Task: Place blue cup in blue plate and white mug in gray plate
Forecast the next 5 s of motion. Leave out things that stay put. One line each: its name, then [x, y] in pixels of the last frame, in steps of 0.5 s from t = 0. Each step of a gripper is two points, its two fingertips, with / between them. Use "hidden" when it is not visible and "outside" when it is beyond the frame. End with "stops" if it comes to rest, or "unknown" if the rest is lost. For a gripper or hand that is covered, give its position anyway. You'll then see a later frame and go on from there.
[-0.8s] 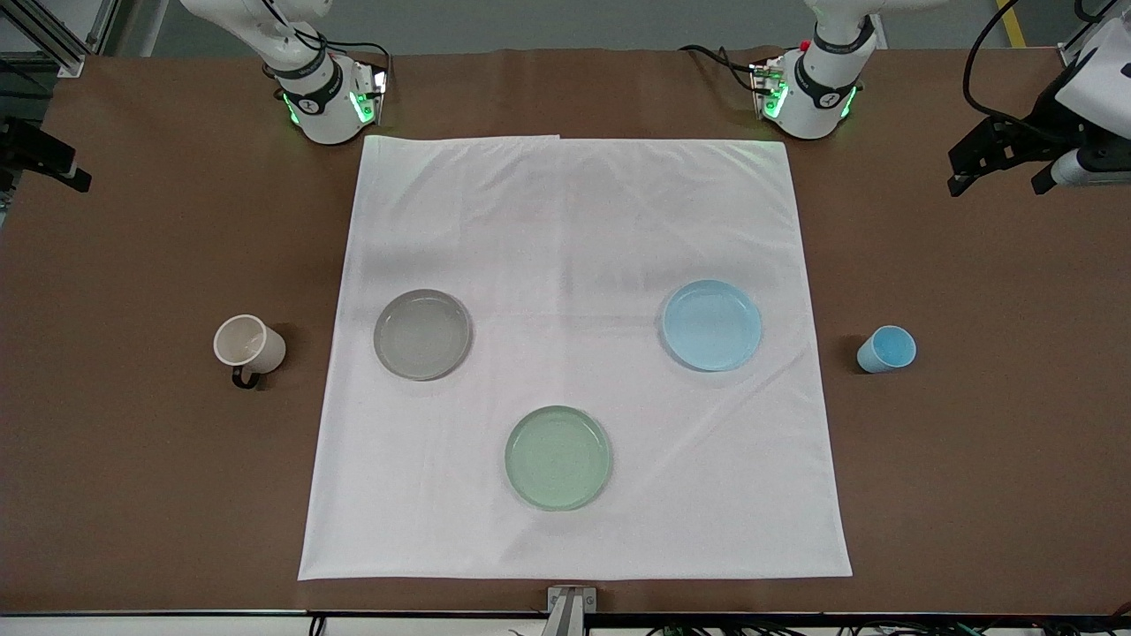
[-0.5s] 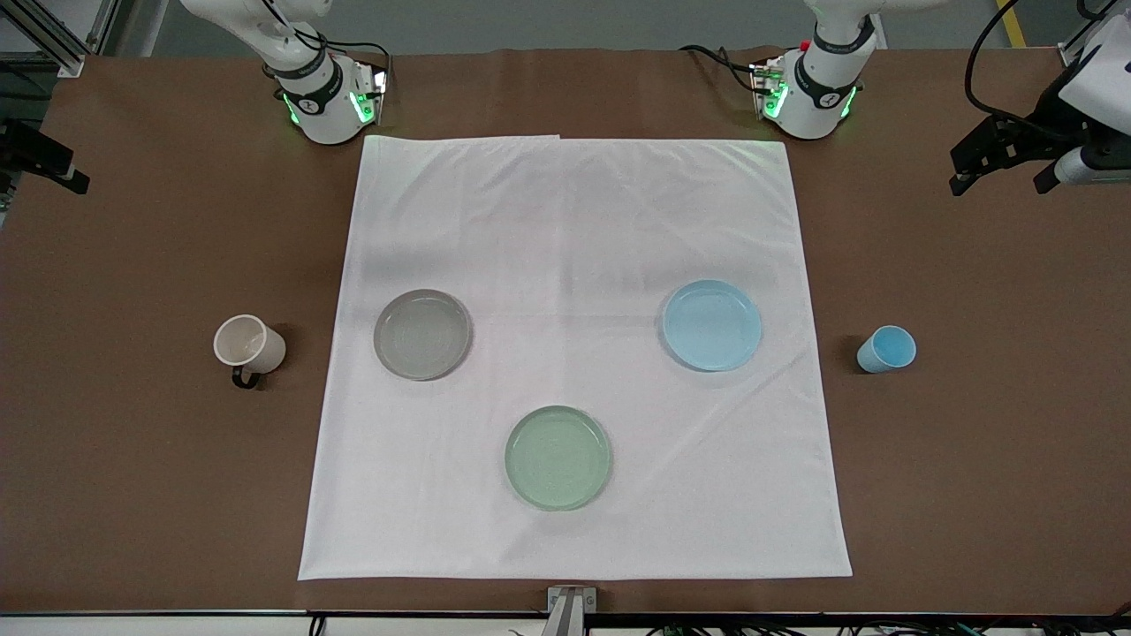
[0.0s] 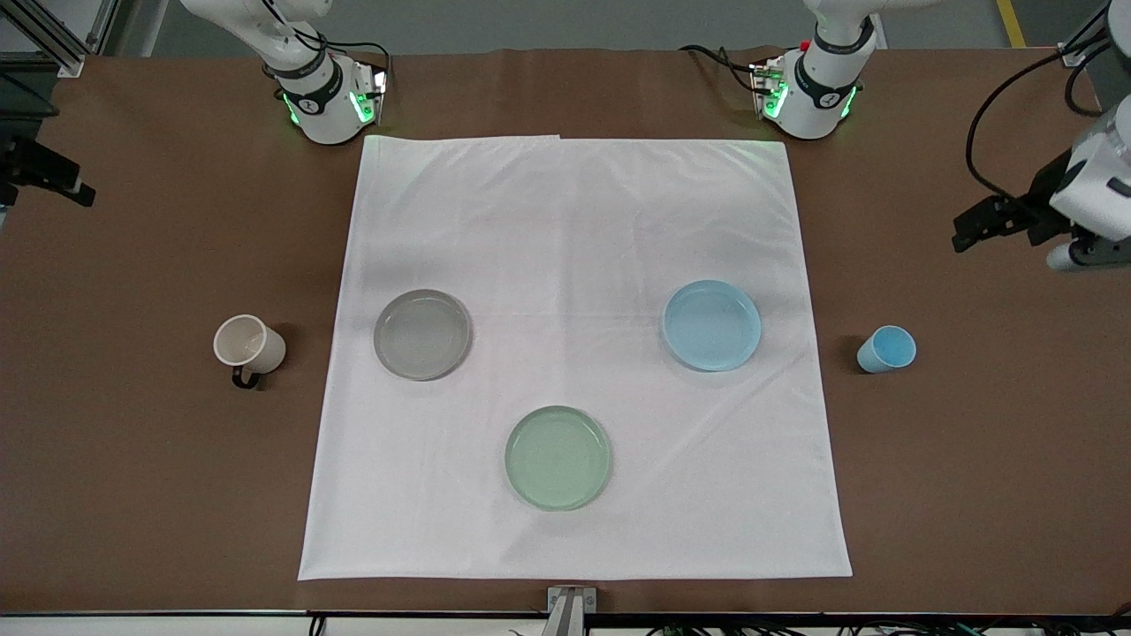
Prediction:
white mug with black handle: [249, 348] [249, 348] [249, 348] [249, 348] [258, 347] [292, 343] [326, 340] [356, 334] [386, 328] [413, 322] [413, 322]
blue cup: [887, 350] [887, 350] [887, 350] [887, 350] [871, 346] [807, 331] [744, 316] [730, 314] stops
robot's left gripper: [959, 244]/[1028, 238] [909, 315]/[964, 309] [902, 332]/[948, 326] [894, 340]/[927, 335] [897, 343]/[904, 343] [858, 340]/[860, 340] [758, 314]/[759, 314] [732, 311]/[749, 307] [813, 350]/[865, 332] [959, 314]/[1037, 301] [994, 220]/[1079, 212]
robot's right gripper: [18, 198]/[90, 199] [101, 338]/[160, 342] [168, 389]/[217, 393] [211, 377]/[250, 383] [224, 371]/[255, 375] [238, 373]/[247, 375] [297, 370]/[306, 372] [388, 346]/[397, 349] [401, 343]/[410, 346] [387, 342]/[419, 353] [305, 359]/[353, 370]

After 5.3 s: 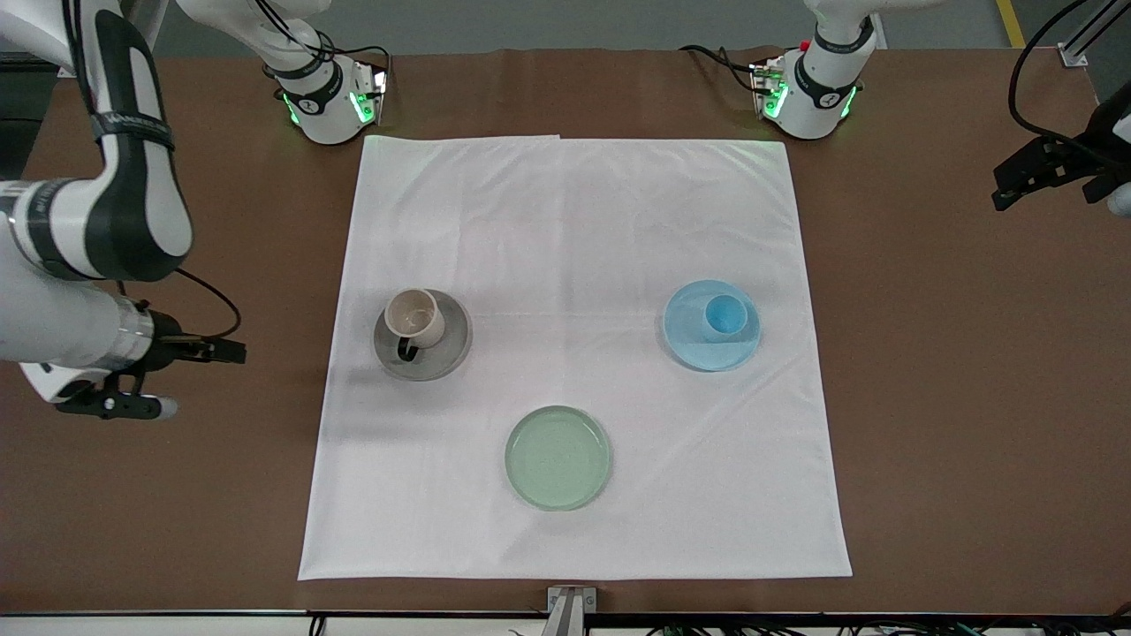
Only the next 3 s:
robot's left gripper: [998, 205]/[1081, 198] [983, 204]/[1063, 200] [968, 203]/[1047, 201] [952, 204]/[1030, 204] stops
robot's right gripper: [182, 352]/[240, 356] [115, 337]/[178, 341] [91, 333]/[157, 337] [72, 303]/[139, 308] [65, 238]/[130, 242] [46, 194]/[115, 197] [40, 186]/[110, 190]

